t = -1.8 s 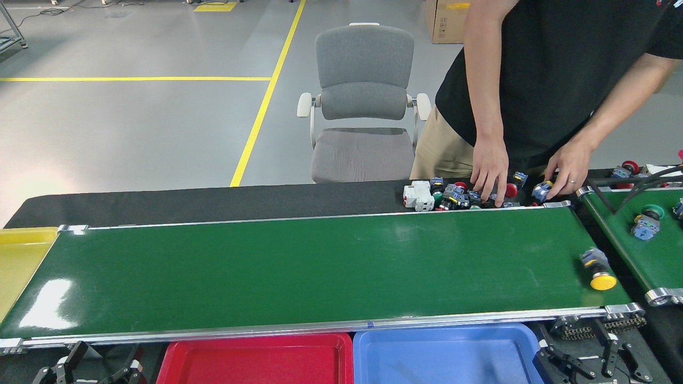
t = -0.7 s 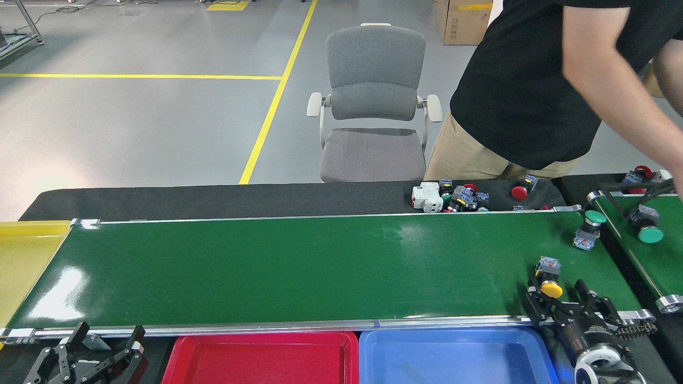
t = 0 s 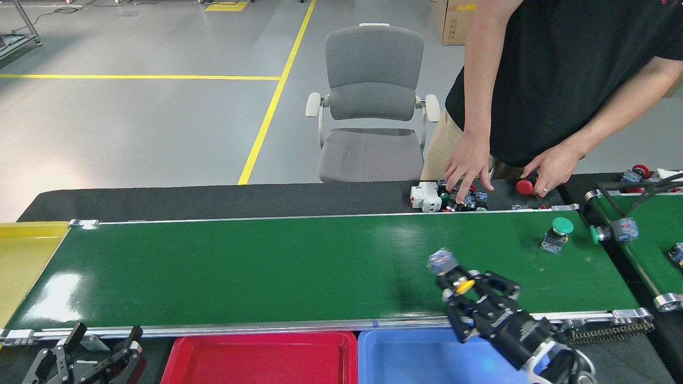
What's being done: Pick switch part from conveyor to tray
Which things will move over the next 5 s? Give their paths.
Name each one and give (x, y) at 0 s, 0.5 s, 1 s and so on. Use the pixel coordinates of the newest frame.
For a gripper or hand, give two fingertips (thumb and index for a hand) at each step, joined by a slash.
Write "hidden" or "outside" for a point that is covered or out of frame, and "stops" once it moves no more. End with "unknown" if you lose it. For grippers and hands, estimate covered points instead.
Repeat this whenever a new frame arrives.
yellow push-button switch: (450, 271) (290, 380) hidden hidden hidden hidden hidden hidden hidden hidden hidden
green push-button switch: (557, 235) (546, 238) (512, 235) (495, 237) (478, 238) (461, 239) (424, 237) (293, 344) (268, 365) stops
green push-button switch: (616, 231) (592, 256) (556, 251) (540, 254) (524, 256) (503, 252) (479, 250) (459, 251) (430, 251) (409, 251) (391, 252)
red push-button switch: (527, 183) (668, 268) (585, 273) (569, 277) (550, 280) (532, 281) (506, 280) (485, 280) (456, 280) (433, 280) (416, 280)
green push-button switch: (460, 198) hidden (653, 230) (632, 234) (599, 269) (583, 271) (558, 269) (537, 272) (509, 270) (487, 271) (468, 272)
red push-button switch: (471, 194) (474, 198) (464, 196) (470, 197) hidden (677, 254) (652, 260) (598, 270) (563, 269) (541, 270) (523, 271)
red push-button switch: hidden hidden hidden hidden hidden (679, 222) (660, 224) (644, 231) (603, 244) (575, 251) (558, 253)
green push-button switch: hidden hidden hidden hidden hidden hidden hidden hidden (655, 240) (623, 253) (586, 263)
red push-button switch: hidden hidden hidden hidden hidden hidden hidden hidden (648, 282) (634, 297) (610, 310)
hand on the left: (491, 190)/(459, 202) (549, 153)/(530, 176) outside (495, 160)/(481, 171) (509, 201)/(494, 211) outside (674, 208)/(681, 237) (492, 189)/(459, 205) (497, 171)/(478, 179) (506, 178)/(493, 188) (598, 175)/(601, 177)
hand on the right: (523, 175)/(535, 194) outside outside (557, 160)/(558, 179) (533, 194)/(537, 205) outside outside (601, 162)/(602, 174) outside outside (632, 183)/(639, 197)
robot's left gripper: (87, 326)/(139, 329) (83, 320)/(135, 321) (81, 323)/(132, 322) (83, 317)/(134, 316) (83, 316)/(134, 316) (83, 313)/(134, 312) (87, 312)/(137, 312) (86, 312)/(137, 311) (89, 327)/(138, 328) stops
robot's right gripper: (463, 271)/(462, 271) (344, 311)/(318, 356) (528, 314)/(485, 317) (543, 290)/(497, 287) (499, 256)/(457, 254) (471, 240)/(457, 240) (429, 236)/(429, 236) (289, 319)/(257, 366) (447, 296)/(400, 307) (492, 311)/(443, 309) (431, 281)/(391, 283)

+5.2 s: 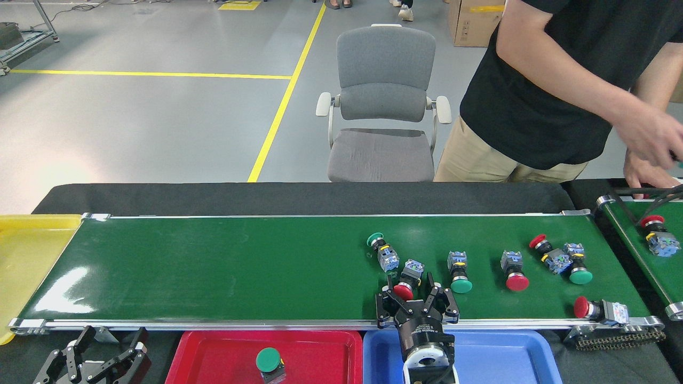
green push-button switch: (383, 252) (362, 252) (336, 252) (308, 253) (291, 254) (269, 253) (269, 257) (290, 335) (297, 351) (302, 353) (304, 354)
red push-button switch: (409, 279) (375, 296) (302, 374) stops
green push-button switch: (459, 272) (437, 272) (410, 271) (380, 271) (362, 271) (339, 271) (318, 271) (300, 272) (285, 271) (266, 270) (244, 269)
red push-button switch: (514, 271) (491, 271) (464, 270) (434, 269) (418, 268) (405, 267) (348, 329) (324, 357) (330, 362) stops
red push-button switch: (550, 254) (529, 254) (501, 252) (473, 251) (456, 251) (434, 251) (414, 252) (398, 253) (384, 255) (366, 254) (343, 253)
green push-button switch: (577, 263) (555, 263) (528, 262) (497, 259) (480, 260) (457, 260) (438, 261) (420, 263) (406, 265) (387, 265) (363, 264)
red push-button switch: (601, 310) (579, 312) (550, 318) (608, 349) (611, 351) (611, 351) (613, 353) (619, 357) (630, 365) stops
red push-button switch: (658, 236) (638, 239) (609, 253) (579, 253) (563, 255) (540, 256) (521, 257) (505, 260) (492, 263) (474, 263) (440, 258)
green push-button switch: hidden (679, 257) (656, 262) (616, 275) (598, 279) (575, 281) (555, 283) (538, 288) (524, 292) (504, 292) (468, 280)
white circuit breaker: hidden hidden (678, 241) (654, 238) (631, 243) (596, 257) (576, 261) (561, 264) (549, 269) (530, 270) (504, 266)
green push-button switch: hidden hidden hidden hidden hidden (676, 258) (649, 261) (599, 264) (582, 270) (564, 272) (539, 269)
red push-button switch: hidden hidden hidden hidden hidden hidden hidden (673, 247) (662, 254) (622, 260) (586, 260)
red push-button switch: hidden hidden hidden hidden hidden hidden hidden hidden hidden (673, 263) (640, 285)
white circuit breaker: hidden hidden (672, 182) (662, 178) (668, 180) hidden hidden hidden hidden hidden (681, 258)
hand on the left: (667, 164)/(682, 160) (668, 215)/(678, 226) (583, 151)/(579, 160) (553, 148)/(548, 157) (630, 165)/(622, 177) (666, 178)/(675, 189) (633, 165)/(650, 171) (543, 158)/(540, 166) (522, 164)/(513, 173) (485, 160)/(474, 170) (462, 158)/(452, 168)
hand on the right: (632, 183)/(639, 197) (637, 183)/(647, 195) outside outside (669, 164)/(680, 166) outside outside outside outside (604, 154)/(600, 159) (596, 164)/(583, 178)
robot's left gripper: (94, 329)/(143, 331) (95, 328)/(144, 330) (121, 314)/(168, 320) (241, 269)/(285, 279) (263, 263)/(304, 273) (260, 255)/(299, 264) (264, 261)/(266, 261) (274, 326)/(303, 358) (218, 320)/(255, 349) (134, 320)/(181, 326) (183, 287)/(226, 299)
robot's right gripper: (414, 274)/(407, 274) (372, 292)/(367, 294) (356, 316)/(318, 352) (494, 323)/(444, 322) (444, 277)/(399, 279) (408, 262)/(407, 262) (380, 311)/(341, 335) (385, 313)/(343, 340) (543, 344)/(489, 336) (522, 302)/(472, 295) (471, 269)/(462, 268)

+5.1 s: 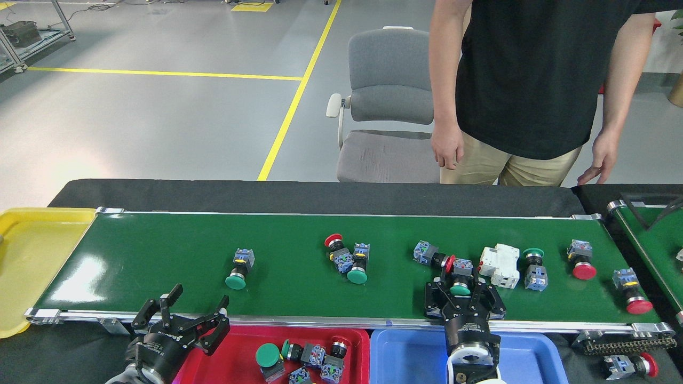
green push-button switch: (271, 363) (263, 365) (258, 366) (258, 367) (261, 366) (264, 365) (263, 365) (259, 366) (254, 368) (238, 373) (253, 369)
green push-button switch: (304, 354) (297, 355) (290, 360) (291, 364) (294, 363) (297, 362) (296, 362) (292, 362) (287, 363) (272, 368) (287, 364)
green push-button switch: (240, 269) (211, 273) (193, 273) (221, 327) (212, 366) (204, 373) (203, 372) (199, 373) (197, 374) (181, 380) (193, 376)
red push-button switch: (335, 361) (328, 361) (327, 362) (328, 363) (331, 363) (333, 362) (332, 361) (329, 361) (326, 362) (311, 365) (324, 362)
red push-button switch: (339, 253) (311, 254) (292, 254) (271, 255) (254, 254) (236, 252) (215, 252) (188, 254) (163, 255) (122, 266) (177, 267)
green push-button switch: (359, 263) (331, 263) (311, 263) (290, 265) (272, 264) (254, 263) (232, 262) (205, 263) (181, 264) (139, 269) (189, 285)
red push-button switch: (630, 366) (619, 358) (619, 357) (621, 359) (627, 364) (629, 366) (627, 363) (621, 358) (616, 355) (590, 338) (613, 353)
red push-button switch: (433, 257) (400, 272) (377, 272) (356, 274) (337, 274) (318, 273) (294, 272) (267, 273) (241, 274) (198, 283) (209, 287)
green push-button switch: (461, 277) (411, 277) (318, 342) (317, 349) (319, 348) (321, 347) (320, 346) (317, 346) (314, 347) (301, 350) (315, 347)
white circuit breaker: (499, 266) (470, 263) (450, 261) (430, 263) (412, 263) (394, 259) (371, 250) (348, 245) (324, 246) (282, 249) (279, 246)
green push-button switch: (535, 269) (505, 266) (485, 265) (465, 267) (447, 268) (427, 268) (404, 266) (375, 272) (282, 344) (272, 351) (288, 348)
red push-button switch: (582, 259) (551, 254) (531, 254) (512, 256) (495, 257) (476, 258) (453, 257) (426, 255) (400, 255) (358, 254) (356, 254)
red push-button switch: (632, 291) (602, 286) (581, 286) (560, 287) (542, 290) (522, 290) (497, 289) (467, 287) (441, 285) (398, 282) (392, 286)
white circuit breaker: (681, 258) (657, 252) (603, 243) (558, 234) (544, 235) (526, 236) (503, 235) (476, 233) (451, 232) (409, 230) (408, 232)
yellow push-button switch: hidden hidden hidden (677, 243) (645, 259) (607, 267) (574, 268) (544, 266) (518, 264) (473, 257) (471, 263)
hand on the left: (461, 159)/(451, 169) (453, 142)/(446, 150) (481, 128)/(472, 138) (489, 125)/(480, 134) (498, 124)/(489, 133) (501, 124)/(492, 133) (501, 125)/(492, 134) (494, 125)/(485, 134) (488, 124)/(480, 133) (460, 119)/(452, 128) (485, 123)/(477, 132)
hand on the right: (594, 166)/(578, 182) (586, 153)/(583, 166) (604, 159)/(601, 166) (605, 155)/(602, 162) (602, 156)/(598, 164) (604, 157)/(600, 165) (602, 158)/(598, 165) (594, 157)/(591, 163) (586, 153)/(583, 160) (556, 143)/(552, 150) (583, 151)/(581, 159)
robot's left gripper: (184, 288)/(226, 300) (185, 284)/(227, 293) (200, 278)/(206, 279) (201, 337)/(238, 360) (173, 334)/(214, 355) (132, 321)/(180, 324) (179, 272)/(222, 279) (180, 270)/(222, 275) (153, 262)/(195, 259) (120, 271)/(152, 264) (174, 260)/(187, 260)
robot's right gripper: (464, 269)/(460, 269) (429, 264)/(428, 264) (336, 318)/(292, 347) (457, 307)/(406, 312) (519, 315)/(467, 309) (453, 284)/(407, 286) (424, 255)/(403, 256) (382, 260)/(382, 260) (311, 306)/(267, 338) (421, 303)/(373, 310) (443, 303)/(395, 306)

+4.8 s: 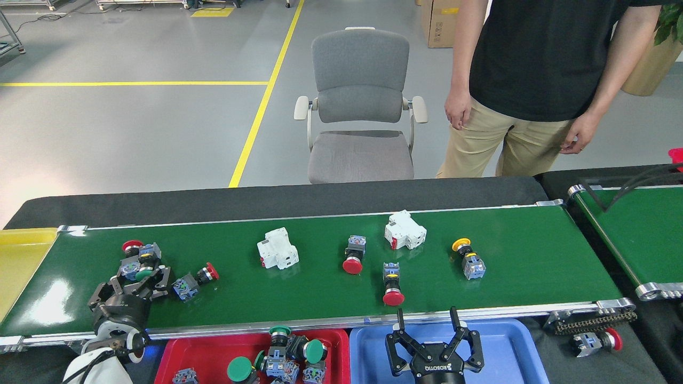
green push-button switch: (243, 371) (262, 366) (264, 370) (261, 372) (248, 375) (237, 378) (237, 379) (238, 379) (237, 379) (232, 380) (226, 382)
green push-button switch: (277, 367) (297, 362) (297, 363) (293, 365) (280, 370) (271, 374) (271, 374) (273, 373) (271, 374) (267, 376) (262, 378)
green push-button switch: (185, 379) (202, 374) (207, 371) (207, 371) (193, 376) (181, 380) (181, 380) (181, 380) (181, 380) (177, 382) hidden
red push-button switch: (315, 364) (333, 361) (336, 361) (335, 362) (324, 364) (315, 366) (315, 366) (317, 366) (315, 367) (311, 368) (305, 369)
red push-button switch: (131, 259) (222, 275) (209, 275) (186, 276) (144, 287) (119, 298) (131, 304) (206, 370) (207, 381) hidden hidden
green push-button switch: (147, 263) (230, 307) (260, 330) (266, 339) (251, 345) (239, 350) (239, 350) (241, 350) (239, 351) (234, 353) (228, 357)
red push-button switch: (597, 341) (629, 366) (635, 370) (633, 369) (612, 354) (595, 341) (596, 342) (600, 343) (598, 343) (590, 337) (580, 331)
red push-button switch: (195, 282) (224, 292) (282, 305) (287, 312) (248, 318) (209, 325) (185, 330) (180, 362) (178, 365) (171, 370) (165, 374)
green push-button switch: (306, 349) (324, 346) (328, 346) (327, 347) (315, 348) (305, 350) (305, 350) (307, 351) (306, 352) (300, 354) (295, 355)
white circuit breaker: (277, 249) (282, 243) (265, 242) (244, 243) (204, 250) (165, 257) (143, 259) (125, 259) (100, 262) (67, 269) (32, 277)
green push-button switch: (277, 351) (298, 345) (303, 345) (301, 346) (288, 351) (277, 355) (278, 355) (280, 355) (278, 356) (273, 358) (267, 359)
red push-button switch: (354, 254) (357, 255) (340, 254) (318, 254) (280, 258) (243, 263) (221, 264) (201, 265) (177, 267) (146, 273) (113, 280)
red push-button switch: (392, 284) (392, 288) (383, 288) (328, 322) (264, 352) (239, 357) (237, 359) (238, 359) (236, 360) (231, 363) (225, 366)
white circuit breaker: (404, 230) (411, 234) (395, 235) (373, 234) (336, 235) (299, 237) (278, 239) (261, 240) (237, 242) (208, 246) (177, 252)
yellow push-button switch: (468, 259) (474, 267) (456, 269) (433, 268) (394, 266) (357, 265) (335, 267) (316, 269) (291, 271) (261, 274) (230, 278)
hand on the left: (466, 121)/(459, 129) (504, 126)/(495, 135) (511, 127)/(502, 136) (509, 127)/(501, 136) (486, 123)/(478, 132) (466, 119)/(458, 128) (466, 119)/(458, 128) (469, 118)/(462, 128) (464, 117)/(456, 126) (454, 116)/(447, 126) (445, 115)/(437, 124)
hand on the right: (563, 144)/(561, 153) (603, 158)/(600, 166) (611, 161)/(608, 168) (611, 161)/(607, 168) (586, 152)/(583, 160) (564, 144)/(561, 152) (565, 144)/(562, 151) (569, 145)/(564, 152) (561, 144)/(558, 153) (550, 143)/(547, 151) (541, 140)/(538, 147)
robot's left gripper: (135, 265)/(150, 262) (219, 285)/(235, 295) (233, 327)/(267, 358) (134, 330)/(178, 342) (106, 298)/(149, 304) (85, 298)/(109, 297) (134, 306)/(137, 307) (185, 378)/outside (156, 371)/outside (81, 364)/(134, 367) (56, 301)/(106, 299)
robot's right gripper: (451, 310)/(402, 312) (419, 285)/(373, 287) (394, 273)/(393, 273) (336, 314)/(291, 344) (392, 310)/(344, 328) (533, 340)/(480, 336) (568, 345)/(513, 338) (585, 319)/(532, 316) (571, 313)/(524, 317) (556, 312)/(511, 321) (554, 313)/(509, 322)

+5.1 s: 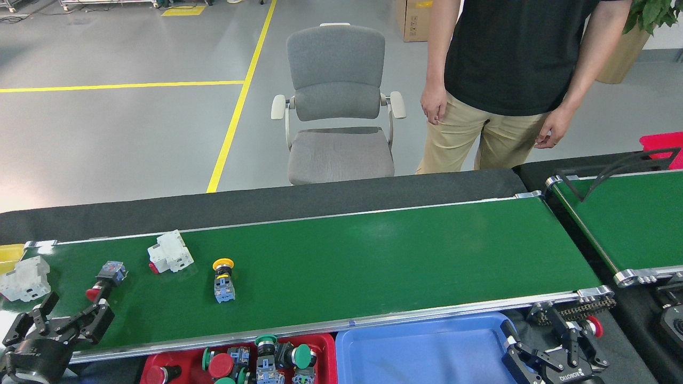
red push-button switch: (304, 369) (299, 370) (304, 369) (312, 368) (316, 367) (317, 367) (313, 368) (309, 368) (313, 367) (320, 366) (321, 366)
green push-button switch: (226, 357) (220, 360) (225, 357) (235, 353) (238, 351) (238, 351) (234, 353) (230, 355) (234, 353) (242, 349) (243, 348)
red push-button switch: (577, 330) (568, 323) (575, 327) (589, 336) (594, 340) (595, 341) (590, 337) (583, 333) (588, 336) (600, 344) (603, 346)
red push-button switch: (163, 374) (158, 377) (163, 375) (171, 369) (175, 367) (177, 366) (172, 368) (167, 371) (171, 370) (180, 363) (190, 358)
green push-button switch: (293, 355) (288, 357) (293, 356) (301, 354) (306, 352) (306, 352) (302, 353) (298, 353) (301, 352) (310, 350) (312, 350)
white circuit breaker: (23, 279) hidden hidden hidden (3, 279) (3, 279) hidden hidden hidden (2, 284) (3, 282)
green push-button switch: (266, 359) (260, 361) (265, 360) (274, 357) (280, 357) (282, 356) (278, 357) (274, 358) (277, 358) (285, 356) (287, 356)
red push-button switch: (106, 282) (77, 290) (108, 295) (197, 336) (218, 354) (225, 361) (221, 362) (217, 364) (220, 363) (213, 363) (208, 362)
red push-button switch: (224, 367) (218, 370) (223, 367) (233, 363) (241, 366) (244, 367) (240, 368) (236, 369) (239, 368) (246, 370) (245, 376)
white circuit breaker: (170, 253) (138, 259) (139, 257) (143, 250) (126, 250) (106, 251) (79, 256) (50, 261) (31, 260) (23, 261) (24, 260)
yellow push-button switch: (223, 279) (192, 286) (175, 286) (162, 282) (143, 282) (121, 283) (92, 288) (68, 292) (106, 293) (179, 369) (184, 377)
hand on the left: (443, 114)/(435, 124) (428, 106)/(421, 115) (426, 106)/(419, 114) (436, 112)/(430, 123) (449, 119)/(441, 129) (452, 119)/(444, 129) (446, 117)/(439, 127) (439, 116)/(432, 126) (445, 116)/(438, 126) (459, 119)/(451, 129) (458, 120)/(450, 130)
hand on the right: (539, 139)/(536, 146) (521, 139)/(519, 148) (510, 144)/(506, 152) (531, 151)/(527, 159) (549, 151)/(546, 159) (552, 150)/(550, 158) (546, 148)/(543, 155) (539, 144)/(536, 152) (544, 146)/(541, 153) (558, 150)/(556, 157) (559, 152)/(556, 160)
robot's left gripper: (57, 296)/(105, 292) (60, 293)/(96, 289) (87, 283)/(96, 282) (207, 359)/outside (145, 354)/(189, 371) (70, 356)/(123, 355) (50, 301)/(100, 299) (62, 297)/(73, 295) (98, 288)/(100, 288) (183, 355)/outside (97, 349)/(149, 356)
robot's right gripper: (552, 313)/(508, 322) (547, 313)/(503, 325) (542, 327)/(500, 339) (567, 325)/(523, 333) (589, 330)/(542, 332) (594, 329)/(545, 329) (593, 330)/(544, 330) (587, 330)/(539, 332) (585, 331)/(537, 332) (590, 330)/(541, 331) (591, 330)/(543, 330)

